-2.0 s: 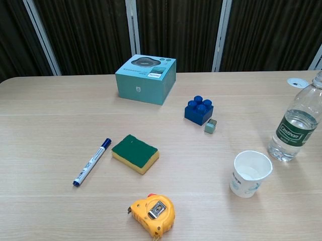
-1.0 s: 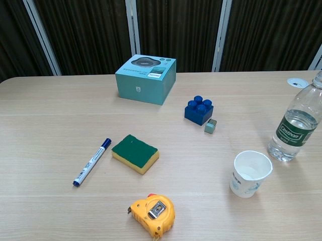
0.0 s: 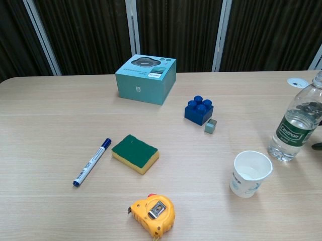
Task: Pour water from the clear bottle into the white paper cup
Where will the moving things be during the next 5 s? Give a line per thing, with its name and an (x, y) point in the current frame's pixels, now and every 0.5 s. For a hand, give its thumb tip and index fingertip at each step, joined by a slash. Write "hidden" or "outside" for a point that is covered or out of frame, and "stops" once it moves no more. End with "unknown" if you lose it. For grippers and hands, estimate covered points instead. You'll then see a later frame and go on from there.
clear water bottle with green label: (299, 120) (298, 120) (297, 118) (308, 109) (321, 103) (321, 119) (313, 131) (308, 129) (307, 125) (307, 122) (309, 120)
black five-fingered robot hand: (312, 147)/(308, 106) (291, 137)/(282, 99) (284, 130)/(280, 107) (293, 122)/(290, 102) (321, 120)/(312, 99) (321, 145)/(308, 106) (301, 149)/(283, 115) (300, 147)/(280, 114) (303, 143)/(280, 110) (306, 139)/(279, 106) (309, 136)/(281, 105)

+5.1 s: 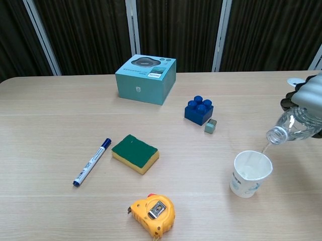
clear water bottle with green label: (309, 119) (309, 121) (309, 122) (307, 122) (300, 108) (297, 86) (293, 95) (293, 103) (295, 106) (296, 108) (296, 108)
black five-fingered robot hand: (310, 136)/(282, 104) (311, 138)/(281, 106) (310, 139)/(281, 107) (303, 140)/(280, 105) (285, 129)/(279, 91) (275, 101)/(278, 84) (272, 104)/(277, 91) (274, 109)/(276, 93) (285, 117)/(283, 90) (300, 127)/(295, 87) outside

